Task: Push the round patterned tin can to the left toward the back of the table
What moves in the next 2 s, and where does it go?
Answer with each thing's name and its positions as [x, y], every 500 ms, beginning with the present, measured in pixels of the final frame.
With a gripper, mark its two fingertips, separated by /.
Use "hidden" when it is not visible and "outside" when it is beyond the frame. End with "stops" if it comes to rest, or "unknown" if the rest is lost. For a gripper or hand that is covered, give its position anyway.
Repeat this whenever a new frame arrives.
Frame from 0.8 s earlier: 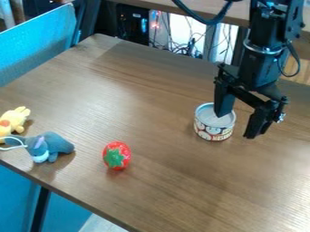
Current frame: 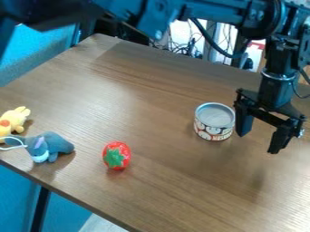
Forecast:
round patterned tin can: [215, 122] [215, 122] [187, 109] [168, 100] [156, 94]
black robot gripper: [242, 135]/[272, 153] [247, 134]/[277, 150] [201, 127]/[228, 144] [159, 98]/[186, 111] [135, 80]/[161, 91]

